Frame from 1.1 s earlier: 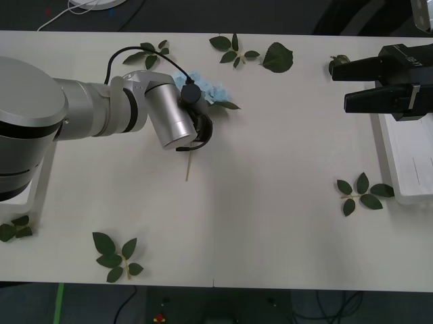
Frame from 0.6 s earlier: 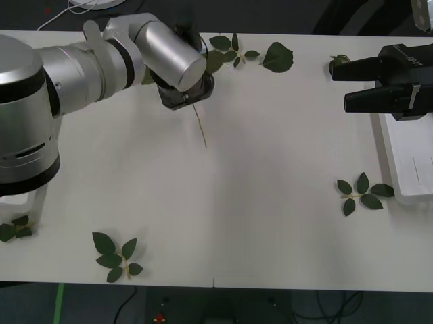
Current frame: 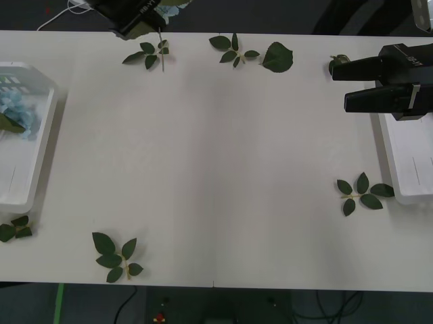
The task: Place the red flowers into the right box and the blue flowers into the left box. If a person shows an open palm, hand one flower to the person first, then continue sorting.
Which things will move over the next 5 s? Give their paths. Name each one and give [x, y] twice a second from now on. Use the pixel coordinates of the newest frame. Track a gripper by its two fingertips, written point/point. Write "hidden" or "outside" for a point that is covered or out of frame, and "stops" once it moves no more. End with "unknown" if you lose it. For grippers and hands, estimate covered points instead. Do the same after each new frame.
blue flower with stem: [156, 11] [50, 14] hidden hidden [2, 90] [4, 98] [7, 106] stops
robot's left gripper: [163, 25]/[163, 26] [18, 48]/[18, 48] outside outside outside outside outside outside outside [53, 61]/[34, 28] [114, 93]/[104, 47]

